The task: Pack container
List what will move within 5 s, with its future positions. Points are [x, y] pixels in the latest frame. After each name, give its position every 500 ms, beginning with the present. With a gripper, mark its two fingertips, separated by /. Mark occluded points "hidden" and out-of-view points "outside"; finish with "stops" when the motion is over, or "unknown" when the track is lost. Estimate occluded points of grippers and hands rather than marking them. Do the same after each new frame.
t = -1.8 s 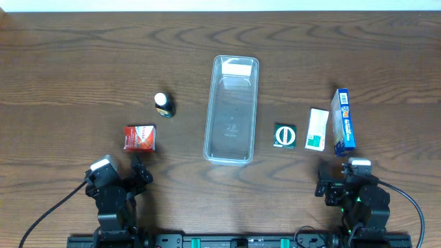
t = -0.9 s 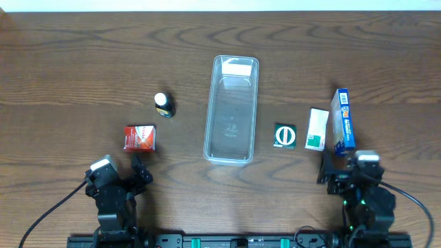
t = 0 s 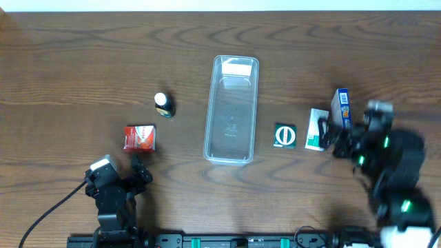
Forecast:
blue and white carton: [343, 122] [343, 122] [343, 122] [342, 122] [342, 112] [288, 76] [240, 84] [234, 87] [230, 93] [226, 98] [223, 101]
robot's right gripper: [321, 117]/[354, 122] [335, 96]/[369, 103] [337, 111]/[357, 115] [339, 122]/[347, 124] [343, 111]/[343, 111] [284, 78]/[284, 78] [241, 87]/[241, 87] [234, 87]/[237, 88] [234, 90]/[235, 91] [229, 91]/[236, 93] [234, 82]/[237, 82]

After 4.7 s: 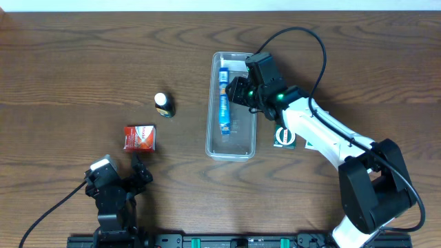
blue and white carton: [225, 101] [222, 101] [230, 102] [236, 104] [233, 106] [232, 106] [232, 106] [232, 99] [235, 87] [236, 82] [236, 82]
clear plastic container: [232, 105] [232, 105] [232, 105] [233, 105] [233, 105] [233, 105] [233, 105] [232, 100] [234, 94] stops
robot's right gripper: [227, 88]/[237, 91] [229, 80]/[229, 80] [220, 100]/[220, 100] [233, 98]/[233, 98] [231, 117]/[231, 117] [223, 130]/[223, 130] [226, 135]/[226, 135] [229, 127]/[229, 127] [236, 112]/[236, 112] [239, 102]/[239, 102] [230, 119]/[230, 119]

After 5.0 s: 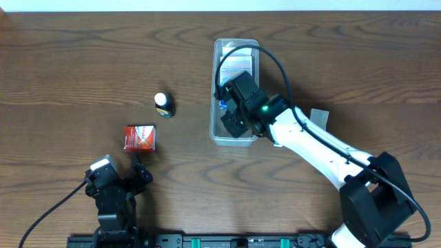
slim white and green box: [317, 130] [317, 130] [317, 130] [317, 130] [317, 129] [316, 129] [316, 129] [278, 83] [236, 79] [229, 85] [228, 87]
robot's right gripper: [230, 119]/[230, 119] [228, 140]/[229, 139] [275, 104]/[297, 104] [311, 127]/[342, 138] [306, 131]/[331, 139] [309, 134]/[321, 138] [310, 133]/[319, 136] [270, 91]/[280, 91] [230, 88]/[240, 88] [223, 80]/[239, 80] [235, 80]/[235, 80]

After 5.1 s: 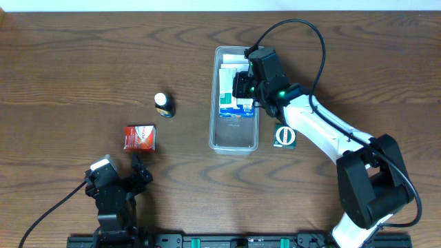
dark green box with white ring: [285, 136] [285, 136] [285, 136] [285, 136] [285, 136] [285, 136] [285, 136] [285, 136] [285, 136] [279, 121] [268, 93]
robot's right gripper: [235, 80]/[236, 80] [236, 85]/[237, 85] [230, 86]/[230, 86] [229, 87]/[229, 87] [231, 88]/[232, 88] [223, 89]/[225, 88] [251, 89]/[268, 88] [275, 124]/[305, 125] [275, 128]/[298, 133] [278, 135]/[296, 138] [268, 93]/[287, 94]

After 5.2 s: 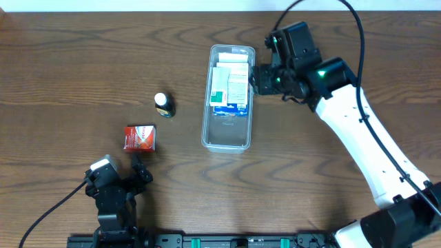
dark green box with white ring: [263, 81] [252, 76] [245, 78] [238, 80] [238, 88] stops
robot's left gripper: [102, 170]/[134, 154] [102, 170]/[134, 154] [102, 170]/[134, 154] [102, 170]/[134, 154] [102, 170]/[134, 154] [102, 170]/[134, 154] [102, 170]/[134, 154] [98, 164]/[131, 149] [88, 124]/[127, 112] [110, 132]/[145, 127] [117, 137]/[150, 134]
robot's right gripper: [252, 77]/[272, 75] [230, 67]/[248, 66] [230, 78]/[248, 78] [228, 79]/[249, 79] [231, 77]/[244, 78] [271, 46]/[292, 49] [321, 65]/[364, 69] [324, 69]/[368, 73] stops

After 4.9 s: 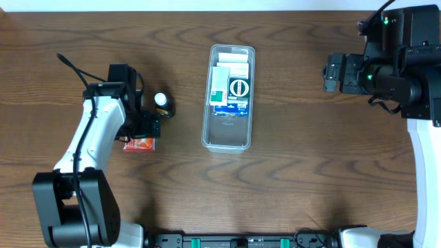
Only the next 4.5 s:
red and white box: [140, 138] [140, 138] [140, 138] [161, 131] [197, 119] [226, 109] hidden hidden [233, 129] [232, 128]
robot's left gripper: [119, 137]/[153, 134] [121, 143]/[152, 138] [125, 147]/[154, 143] [125, 148]/[151, 144] [135, 118]/[165, 117] [219, 112]/[247, 120] [217, 126]/[244, 130] [212, 129]/[244, 132] [222, 116]/[248, 120] [230, 108]/[234, 109]

